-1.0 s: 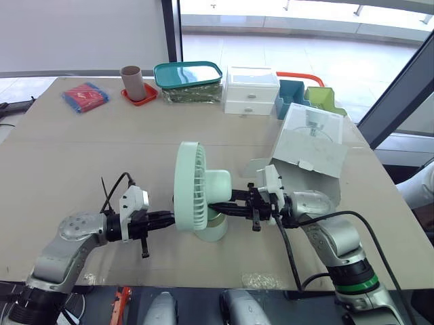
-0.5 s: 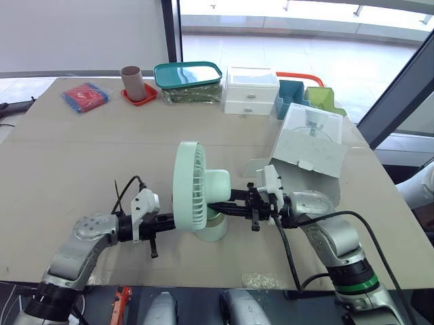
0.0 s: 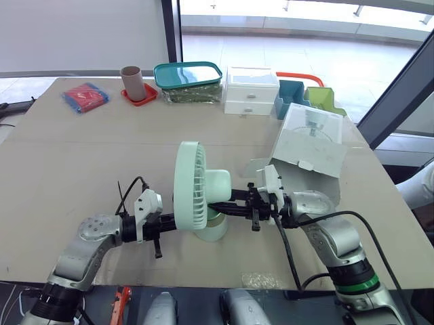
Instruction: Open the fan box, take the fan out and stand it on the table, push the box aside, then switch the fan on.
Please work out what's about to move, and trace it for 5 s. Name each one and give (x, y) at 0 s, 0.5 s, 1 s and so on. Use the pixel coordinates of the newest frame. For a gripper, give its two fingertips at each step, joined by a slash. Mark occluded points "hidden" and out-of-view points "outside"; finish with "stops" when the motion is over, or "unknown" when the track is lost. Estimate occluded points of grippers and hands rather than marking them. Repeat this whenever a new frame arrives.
mint green desk fan: (201, 190) (202, 190) (202, 190) (202, 190) (203, 190) (200, 177) (196, 158) (194, 154) (192, 157) (193, 157) (196, 157)
left gripper: (197, 219)/(197, 217) (199, 218)/(199, 216) (196, 216)/(196, 214) (190, 215)/(190, 213) (184, 213)/(184, 211) (178, 213)/(178, 211) (173, 212)/(173, 210) (175, 210)/(175, 208) (177, 209)/(177, 207) (175, 207)/(172, 201) (171, 202)/(159, 187)
right gripper: (207, 206)/(210, 194) (208, 205)/(211, 194) (209, 205)/(212, 194) (209, 206)/(212, 194) (209, 206)/(212, 194) (207, 194)/(210, 183) (203, 175)/(206, 166) (201, 169)/(204, 160) (198, 174)/(202, 160) (205, 184)/(210, 162) (223, 199)/(231, 172)

